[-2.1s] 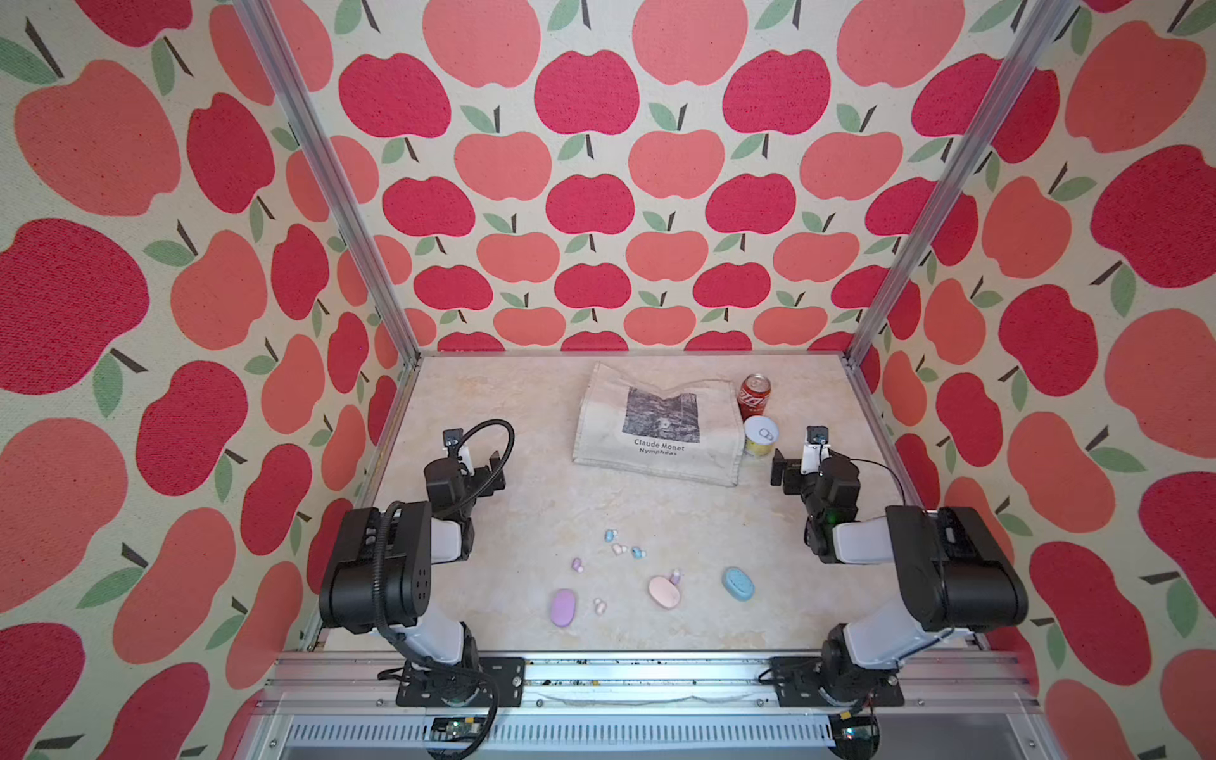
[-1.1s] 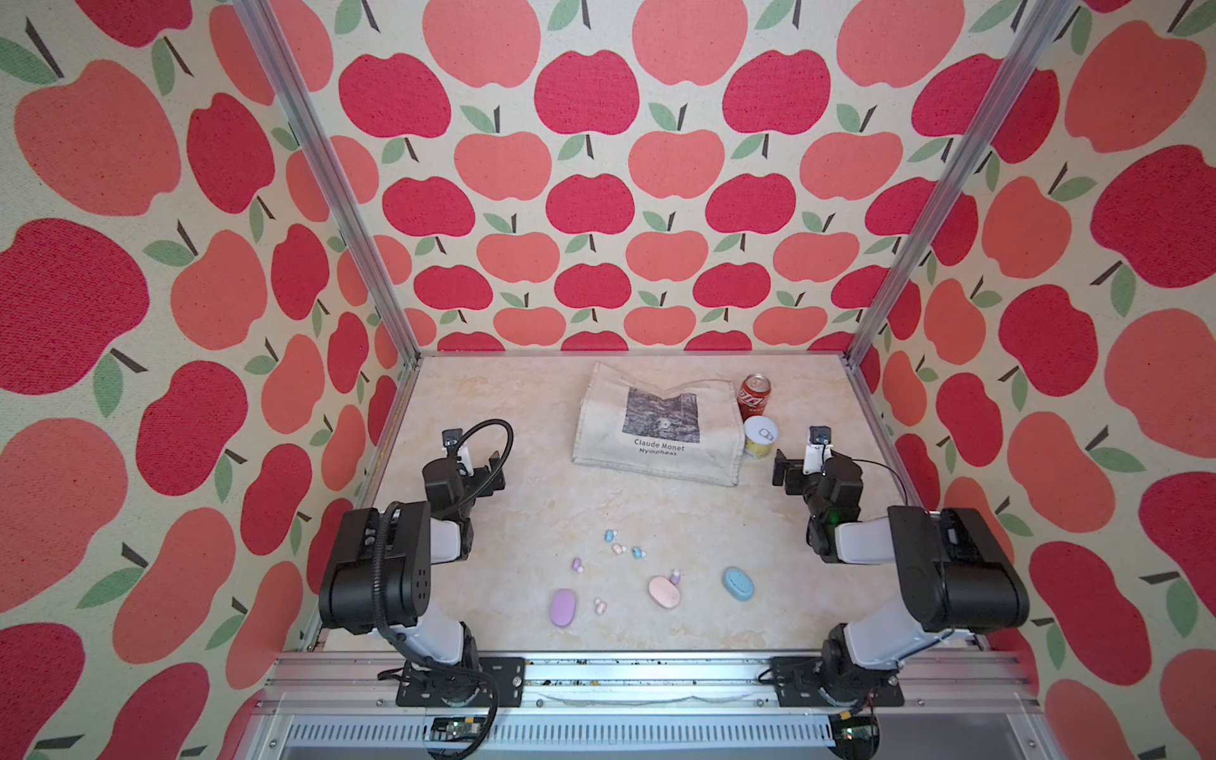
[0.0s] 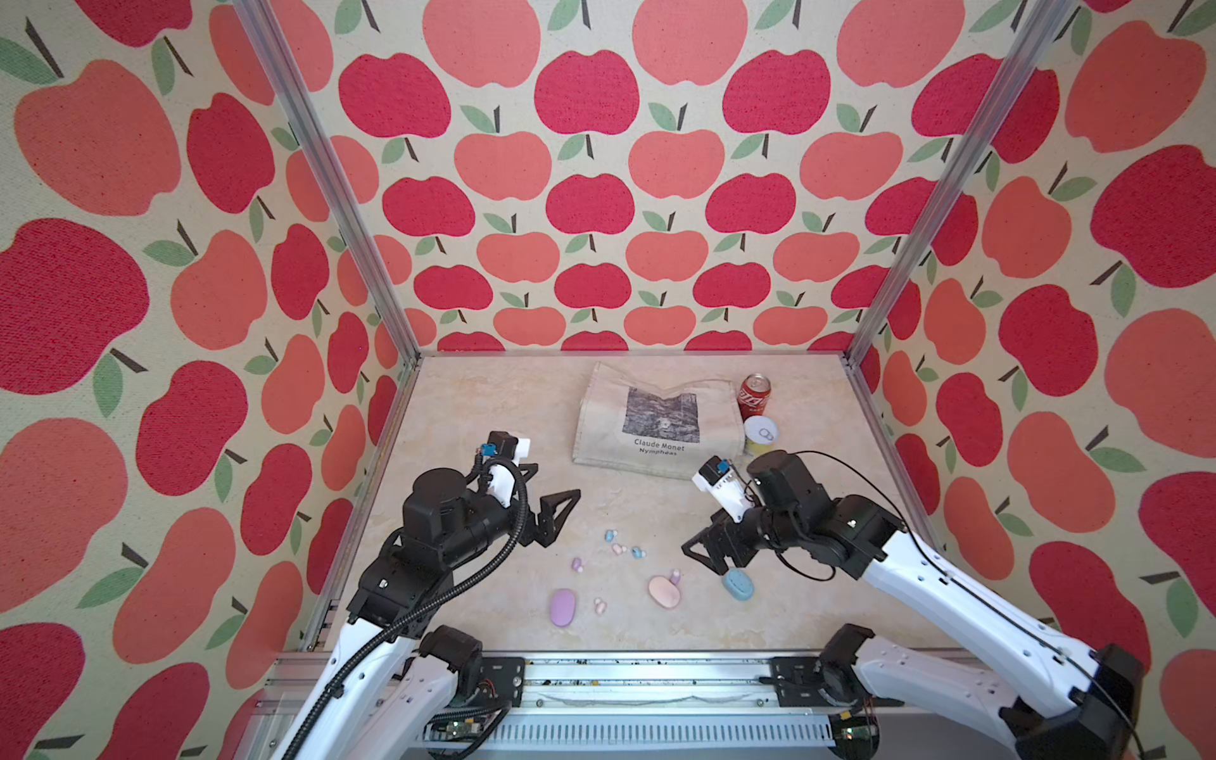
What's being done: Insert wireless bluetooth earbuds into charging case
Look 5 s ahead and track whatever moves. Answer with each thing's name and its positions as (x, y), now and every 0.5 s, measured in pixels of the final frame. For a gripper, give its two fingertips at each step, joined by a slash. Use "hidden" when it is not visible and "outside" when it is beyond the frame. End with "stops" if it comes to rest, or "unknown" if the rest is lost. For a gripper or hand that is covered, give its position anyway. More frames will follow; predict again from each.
pink charging case: (663, 591) hidden hidden hidden hidden (674, 481) (681, 476) (682, 471) (681, 471) (648, 452) (607, 446)
robot's left gripper: (538, 469)/(580, 495) (564, 499)/(596, 554) (548, 502)/(581, 559) (543, 503)/(577, 559) (539, 501)/(576, 554) (567, 480)/(611, 513) (620, 466)/(661, 493) (651, 461)/(691, 487) (673, 458)/(696, 474) (683, 463)/(694, 471) (587, 446)/(593, 443)
robot's right gripper: (684, 549)/(712, 522) (662, 600)/(682, 562) (648, 605)/(665, 567) (651, 599)/(662, 571) (653, 593)/(661, 575) (666, 466)/(680, 469) (677, 458)/(685, 470) (680, 455)/(686, 468) (679, 454)/(683, 467) (694, 446)/(697, 464) (717, 466)/(730, 454)

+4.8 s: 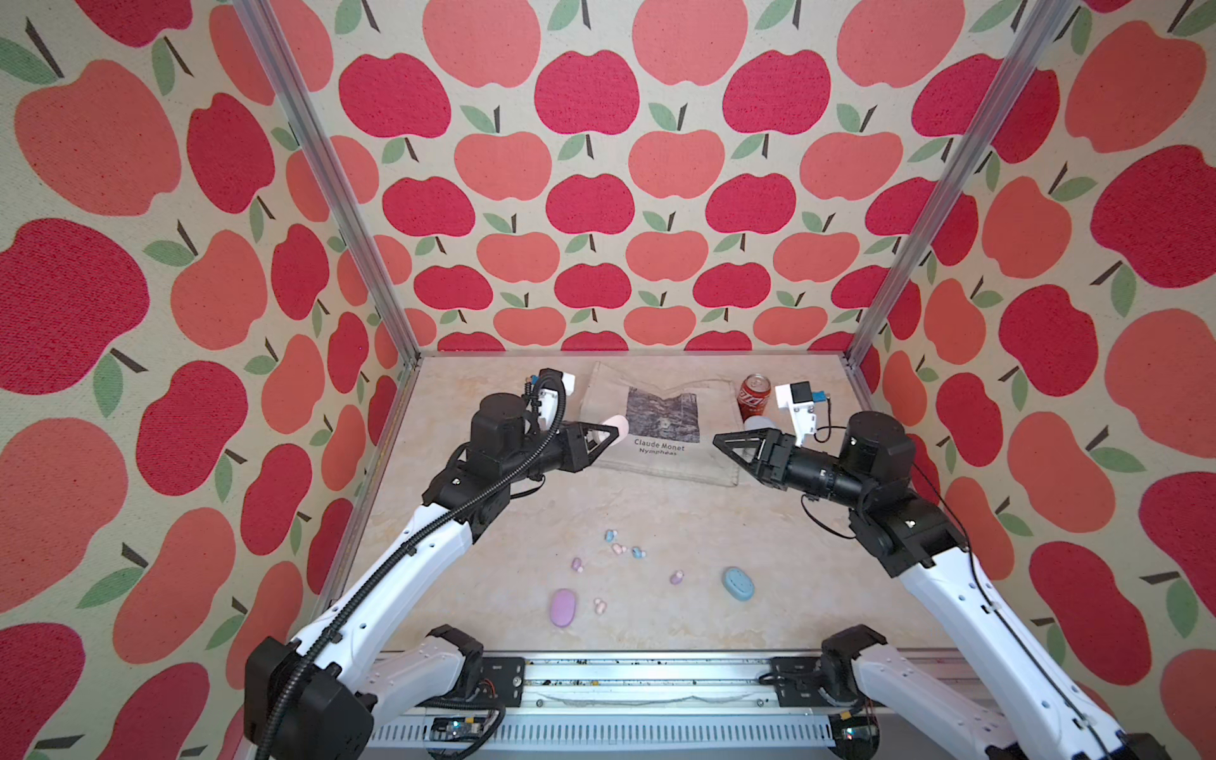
pink charging case: (612, 431) (599, 475) (619, 500) (628, 508) (629, 508) (627, 507) (631, 502) (646, 483) (650, 491) (643, 497) (638, 502)
robot's left gripper: (606, 433)/(615, 433) (600, 484)/(603, 475) (618, 507)/(620, 499) (627, 515)/(630, 507) (627, 515)/(630, 507) (627, 517)/(630, 509) (623, 511)/(628, 497) (599, 488)/(609, 513) (615, 487)/(625, 525) (627, 491)/(633, 527) (634, 497)/(638, 527)
robot's right gripper: (716, 445)/(724, 450) (694, 520)/(703, 486) (659, 525)/(661, 490) (635, 529)/(635, 491) (632, 522)/(632, 497) (631, 523)/(631, 500) (631, 521)/(632, 498) (648, 499)/(650, 477) (654, 510)/(652, 488) (649, 515)/(646, 492) (644, 522)/(641, 498)

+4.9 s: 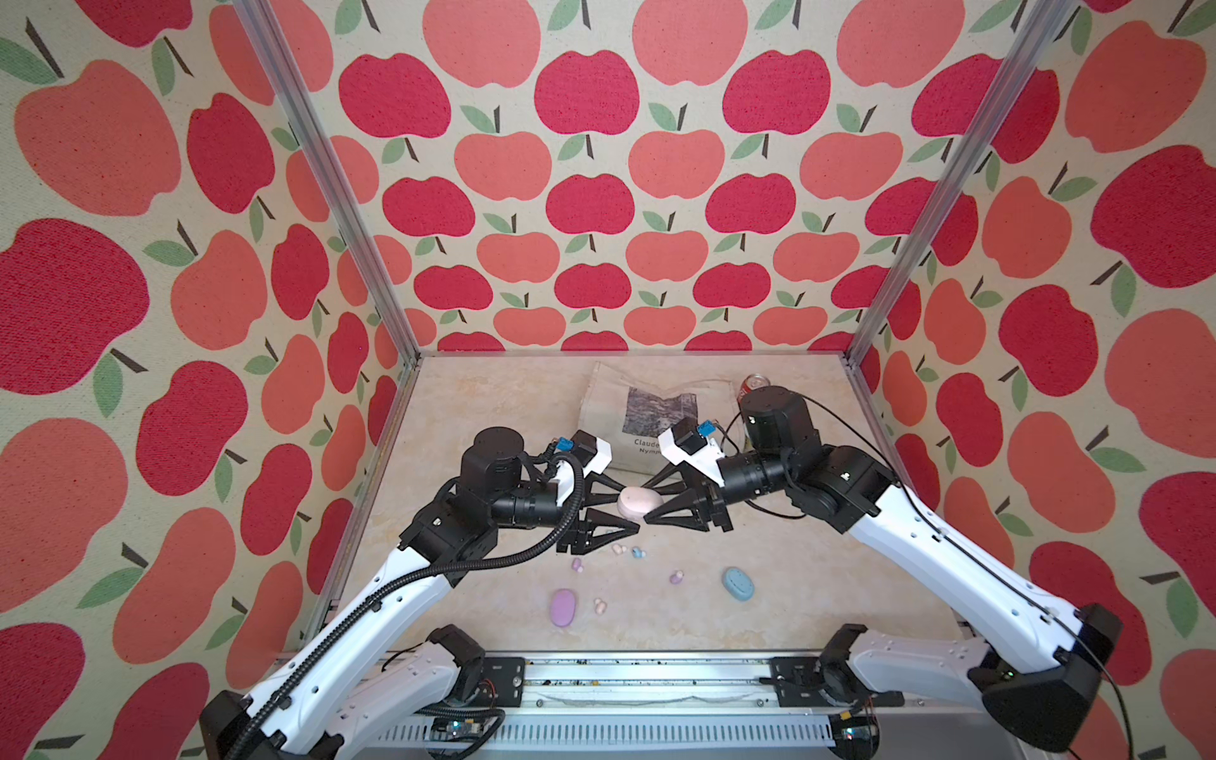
robot's left gripper: (633, 496)/(638, 528) (635, 502)/(638, 524) (635, 501)/(638, 523) (637, 499)/(641, 521) (637, 494)/(642, 515) (641, 506)/(644, 527) (643, 499)/(647, 519) (621, 475)/(633, 519) (627, 454)/(640, 495) (644, 476)/(650, 496) (647, 478)/(649, 484)
robot's right gripper: (646, 521)/(643, 498) (642, 522)/(639, 499) (643, 520)/(641, 497) (647, 517)/(645, 483) (648, 507)/(648, 474) (648, 488)/(651, 461) (652, 478)/(652, 474) (665, 473)/(665, 469) (662, 483)/(663, 478) stops

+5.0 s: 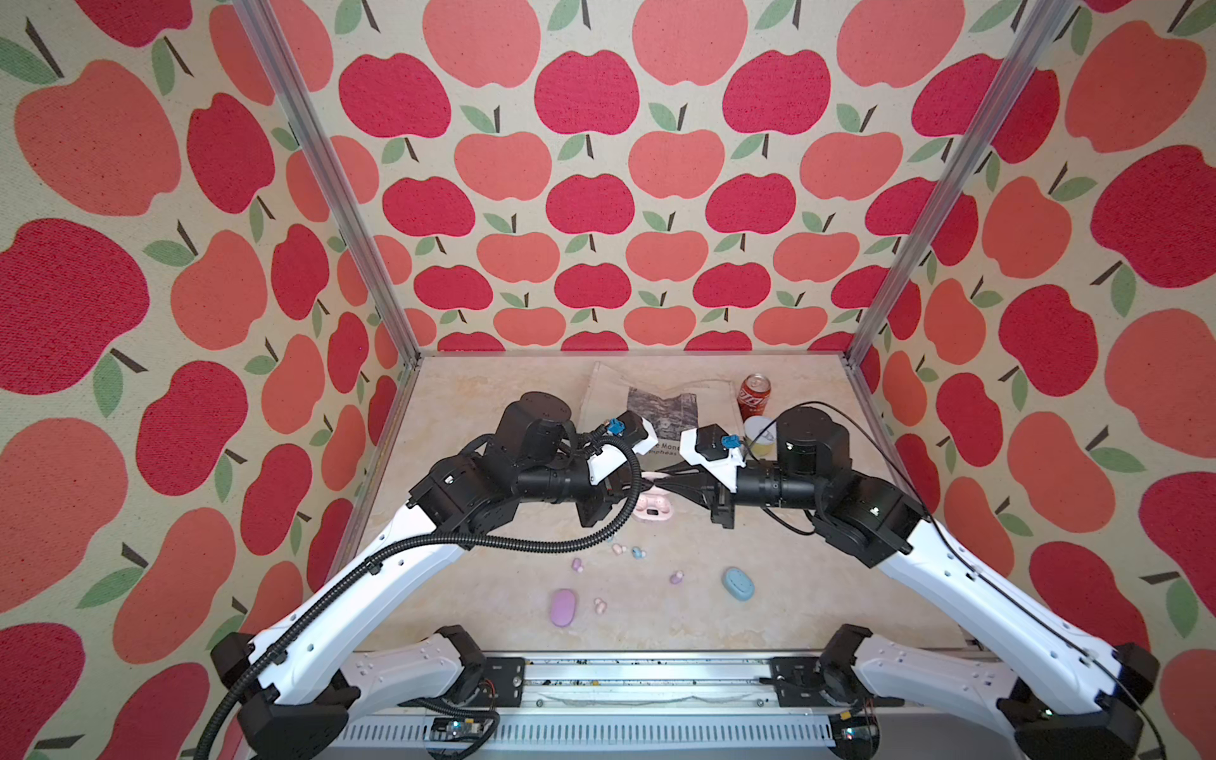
pink charging case: (654, 500) (591, 479) (541, 469) (538, 500) (538, 499) (538, 497) (538, 496) (538, 495) (542, 495) (555, 494) (600, 476)
robot's left gripper: (647, 478)/(649, 484) (584, 447)/(589, 449) (523, 467)/(527, 466) (522, 499)/(527, 498) (524, 497)/(528, 496) (524, 494)/(528, 493) (523, 494)/(527, 493) (524, 493)/(528, 492) (524, 493)/(529, 492) (541, 487)/(545, 488) (593, 471)/(596, 474)
robot's right gripper: (657, 483)/(658, 478) (676, 453)/(686, 437) (642, 511)/(654, 499) (617, 550)/(624, 533) (610, 550)/(617, 532) (611, 550)/(615, 538) (610, 547)/(613, 538) (612, 551)/(616, 539) (614, 549)/(616, 544) (625, 513)/(628, 509) (676, 445)/(679, 444)

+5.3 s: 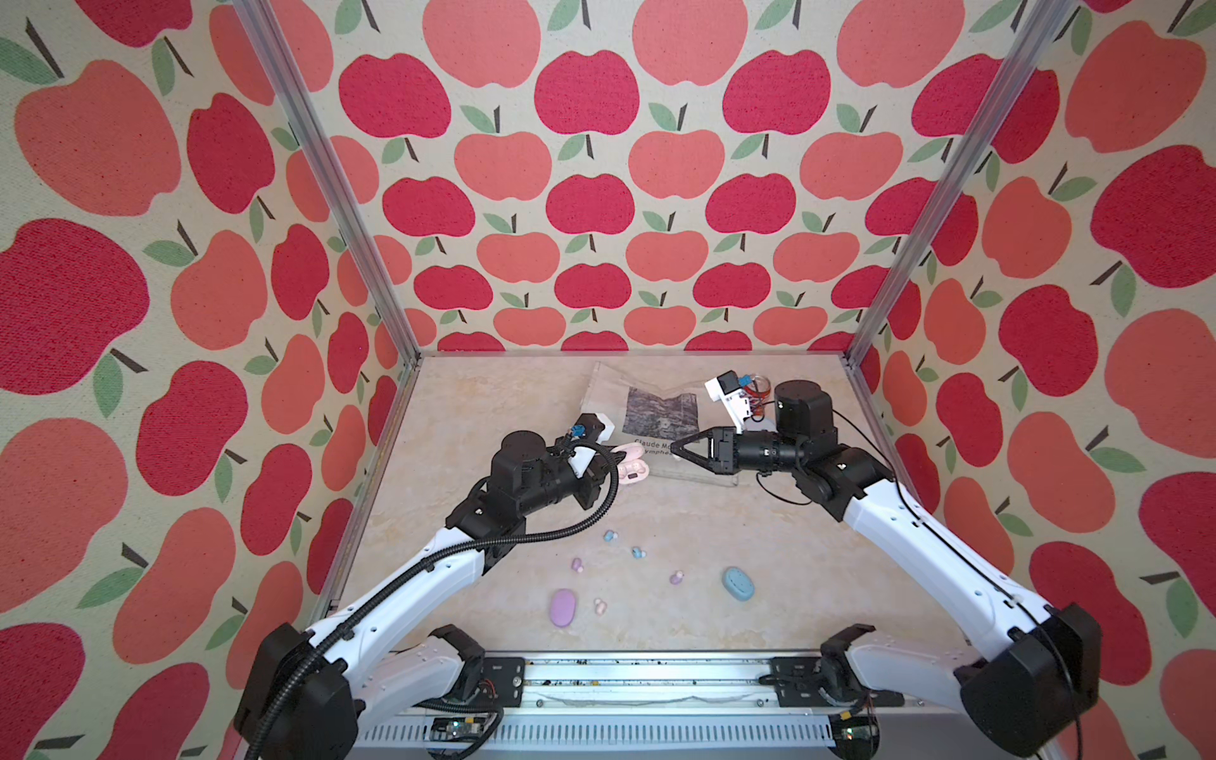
pink charging case: (631, 464) (639, 462) (642, 464) (642, 464) (642, 464) (640, 463) (640, 462) (641, 459) (642, 458) (644, 460) (602, 452)
pink earbud: (671, 448) (663, 451) (654, 456) (649, 461) (646, 464) (644, 463) (642, 462) (643, 462) (644, 462) (648, 464) (609, 455)
robot's left gripper: (621, 450)/(624, 454) (631, 446)/(634, 449) (636, 448)/(638, 452) (636, 449)/(639, 452) (637, 450)/(639, 454) (636, 451)/(639, 455) (636, 448)/(639, 451) (637, 445)/(640, 449) (637, 445)/(640, 449) (636, 445)/(639, 448) (589, 432)/(593, 434)
robot's right gripper: (673, 449)/(675, 449) (664, 450)/(665, 449) (655, 456)/(657, 456) (650, 462)/(652, 461) (650, 467)/(653, 465) (648, 465)/(654, 461) (647, 461)/(655, 456) (648, 458)/(657, 452) (648, 457)/(657, 452) (661, 445)/(674, 439) (695, 453)/(710, 450)

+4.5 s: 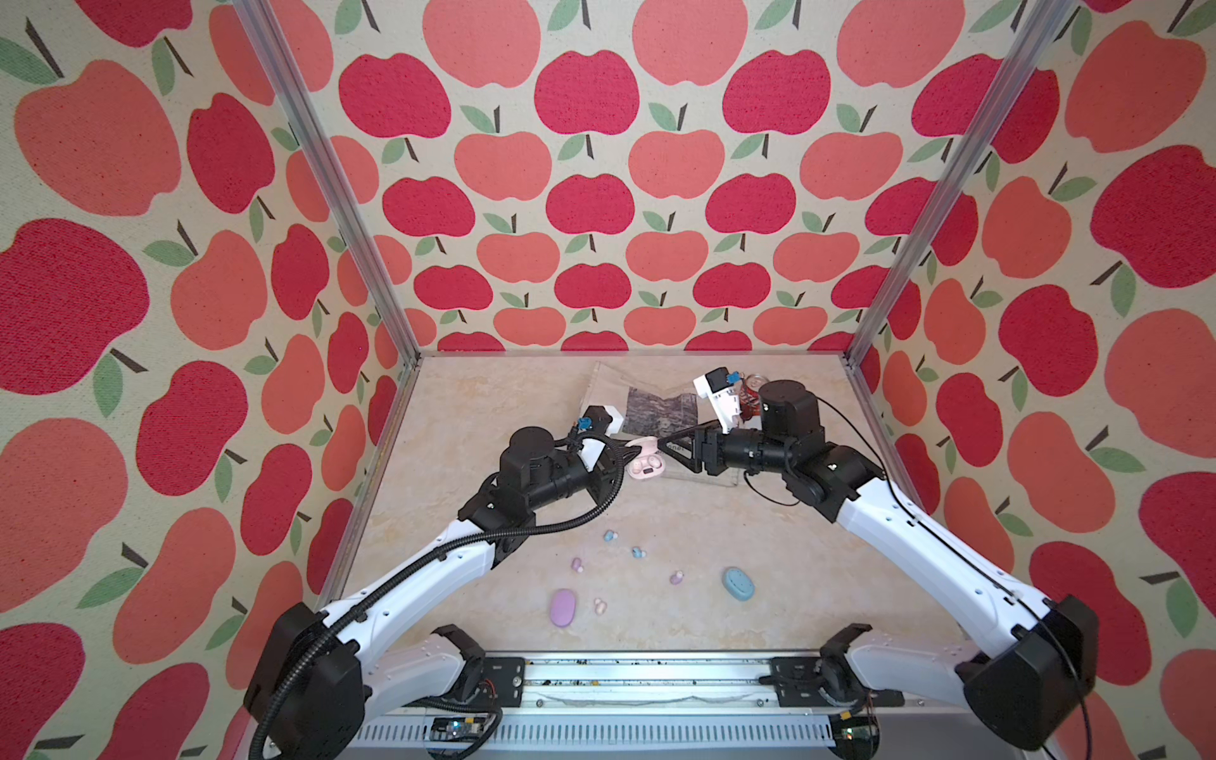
pink charging case: (644, 460) (602, 452) (560, 446) (532, 464) (530, 467) (527, 471) (526, 474) (526, 475) (524, 476) (530, 476) (550, 471)
pink earbud: (648, 464) (609, 455) (570, 448) (543, 466) (541, 469) (539, 473) (538, 475) (538, 477) (536, 477) (540, 478) (559, 473)
robot's left gripper: (636, 445)/(639, 448) (589, 432)/(593, 434) (543, 437)/(548, 438) (514, 457)/(519, 459) (508, 465)/(513, 466) (509, 464)/(514, 466) (511, 468)/(516, 469) (509, 468)/(514, 469) (508, 469)/(513, 471) (508, 469)/(513, 471) (541, 459)/(545, 462)
robot's right gripper: (661, 445)/(673, 439) (695, 453)/(710, 450) (688, 502)/(704, 502) (617, 561)/(632, 543) (597, 621)/(598, 591) (601, 628)/(593, 599) (599, 621)/(591, 595) (592, 613)/(587, 593) (590, 607)/(587, 596) (602, 589)/(600, 582) (650, 525)/(653, 519)

